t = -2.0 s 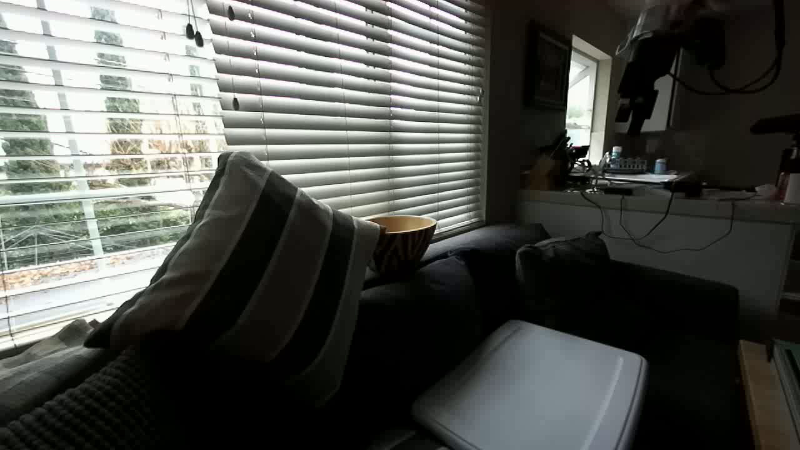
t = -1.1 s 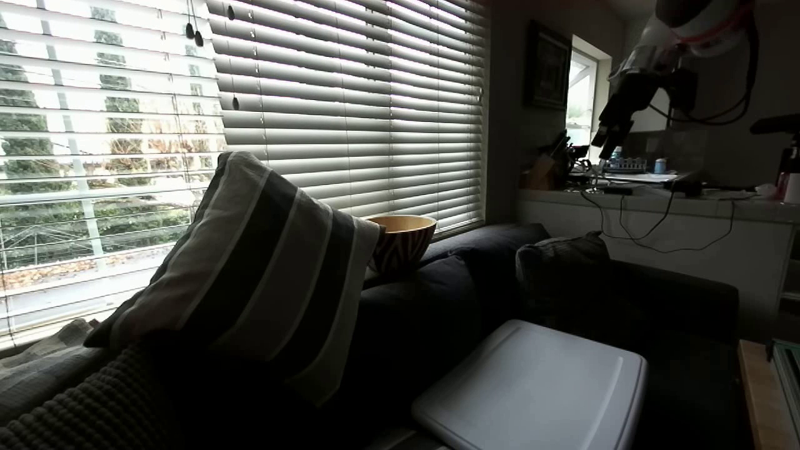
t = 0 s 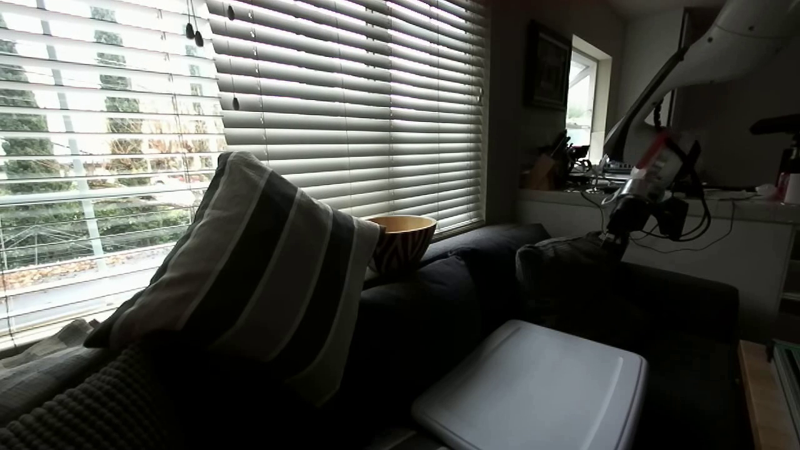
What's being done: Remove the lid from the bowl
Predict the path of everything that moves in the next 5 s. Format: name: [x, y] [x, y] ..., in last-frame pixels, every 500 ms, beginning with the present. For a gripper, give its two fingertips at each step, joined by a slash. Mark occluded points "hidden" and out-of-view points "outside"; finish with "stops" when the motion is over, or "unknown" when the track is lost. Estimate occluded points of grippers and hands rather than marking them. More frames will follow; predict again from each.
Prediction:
robot gripper: [588, 271]/[594, 284] [587, 270]/[592, 283] [582, 276]/[588, 290] [580, 300]/[585, 313] [579, 315]/[585, 327] [574, 329]/[581, 339] [570, 332]/[577, 341] [570, 325]/[576, 337] [566, 307]/[572, 320] [578, 311]/[584, 324] [578, 310]/[584, 322]

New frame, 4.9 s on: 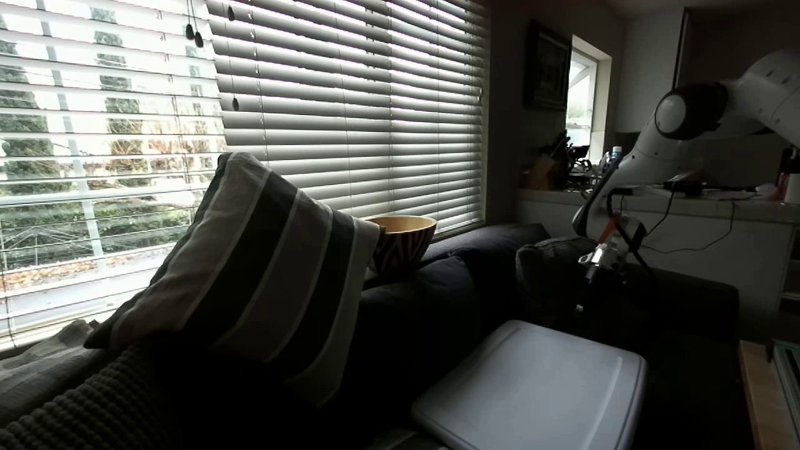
robot gripper: [578, 310]/[584, 323] [579, 310]/[585, 322] [579, 324]/[584, 335] [574, 332]/[579, 341] [570, 339]/[575, 346] [570, 337]/[574, 343] [571, 335]/[574, 341] [572, 325]/[575, 334] [568, 311]/[573, 323] [575, 312]/[579, 326] [574, 325]/[579, 338]

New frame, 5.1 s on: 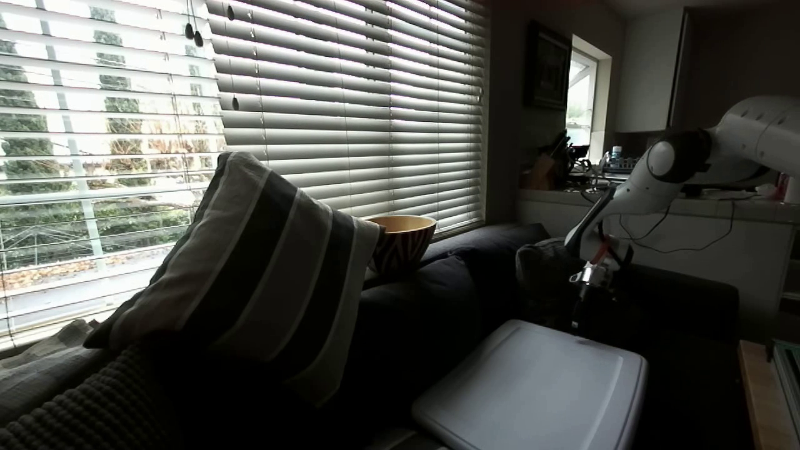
white plastic lid: [540, 394] [540, 393] [540, 391] [540, 385] [542, 377] [543, 370] [547, 365] [551, 357] [554, 347] [544, 326] [530, 311]
robot gripper: [574, 326]/[579, 340] [571, 337]/[575, 344] [571, 333]/[574, 337] [571, 320]/[574, 325] [571, 302]/[574, 307] [570, 286]/[573, 291] [570, 277]/[572, 282] [577, 264]/[580, 269] [582, 248]/[584, 253] [579, 221]/[581, 226] [569, 208]/[570, 213]

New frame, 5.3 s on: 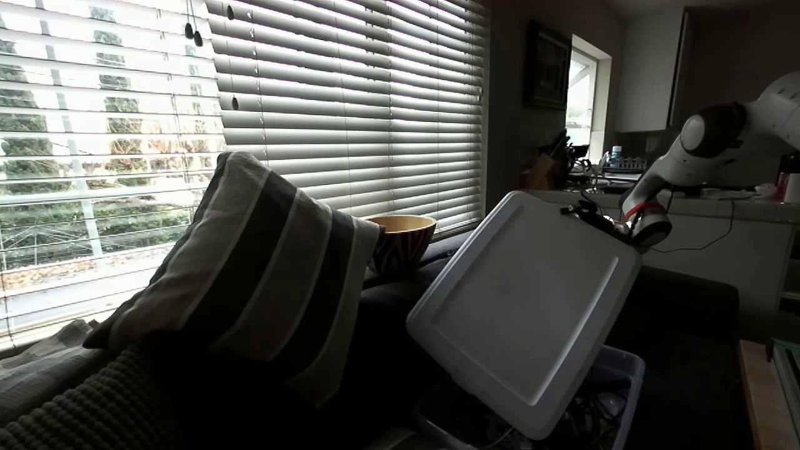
white plastic lid: [525, 310] [522, 322] [521, 336] [530, 351] [536, 361] [532, 362] [528, 362] [528, 363] [530, 365] [532, 330] [533, 294]
robot gripper: [562, 210]/[564, 215] [560, 230]/[561, 235] [559, 252]/[561, 257] [568, 270]/[570, 275] [578, 282]/[580, 287] [583, 294]/[586, 299] [587, 304]/[589, 309] [588, 306]/[590, 311] [588, 305]/[590, 310] [590, 280]/[592, 286] [593, 256]/[594, 261]

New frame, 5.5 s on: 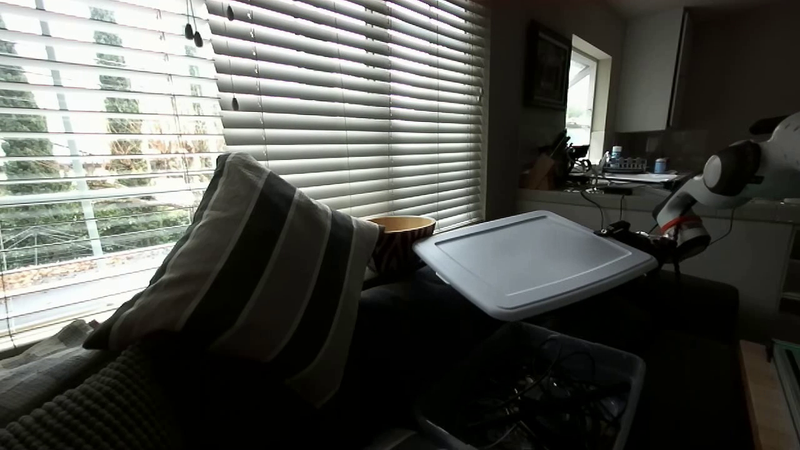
white plastic lid: [535, 261] [538, 250] [535, 224] [532, 218] [531, 225] [534, 229] [536, 231] stops
robot gripper: [596, 233]/[596, 239] [600, 229]/[600, 235] [605, 224]/[603, 230] [603, 225]/[600, 231] [598, 229]/[596, 235] [596, 232]/[595, 239] [595, 235]/[594, 242] [594, 238]/[596, 250] [592, 240]/[597, 259] [591, 244]/[599, 267] [588, 254]/[600, 276]

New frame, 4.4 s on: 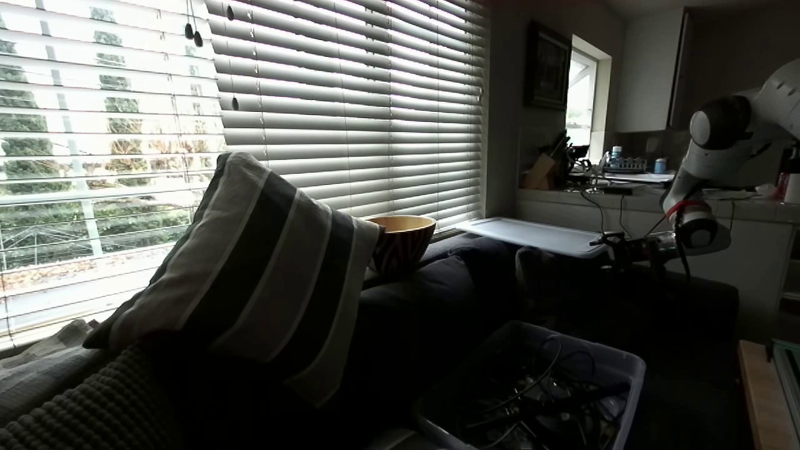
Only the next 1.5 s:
robot gripper: [591, 243]/[599, 265] [588, 252]/[600, 274] [584, 263]/[599, 287] [568, 280]/[589, 296]

